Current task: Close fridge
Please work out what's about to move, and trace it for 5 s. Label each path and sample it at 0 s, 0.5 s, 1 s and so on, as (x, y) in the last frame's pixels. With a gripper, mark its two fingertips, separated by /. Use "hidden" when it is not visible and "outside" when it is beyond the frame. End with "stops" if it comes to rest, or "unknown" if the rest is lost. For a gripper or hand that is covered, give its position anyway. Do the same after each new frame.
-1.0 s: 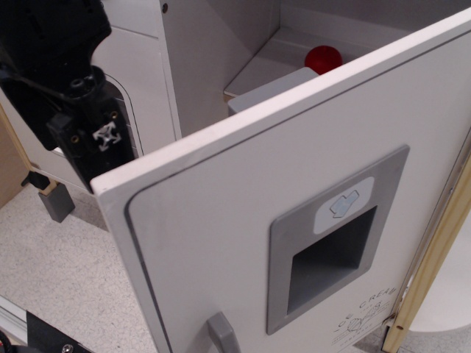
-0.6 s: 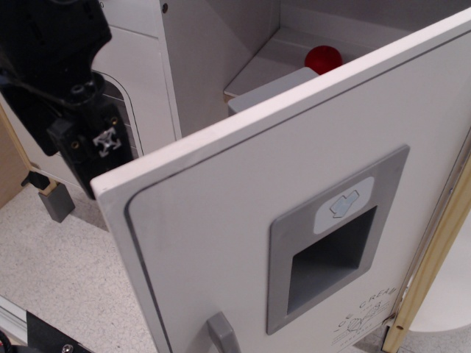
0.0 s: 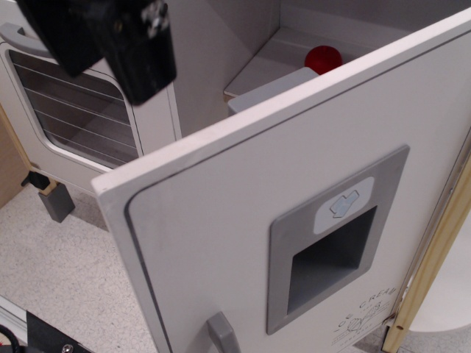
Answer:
white toy fridge door: (304, 211) (304, 211) (304, 211) (287, 195) (269, 171) (266, 164) (266, 163) (275, 148) (283, 134) (293, 123) (303, 114)
black robot gripper: (74, 76)/(137, 104) (107, 71)/(178, 101) (153, 124)/(230, 178) (162, 75)/(237, 117) (178, 8)/(249, 29) (161, 46)/(229, 73) (121, 121)/(190, 169) (176, 103)/(244, 138) (230, 85)/(297, 107) (238, 61)/(302, 79) (230, 39)/(294, 52)

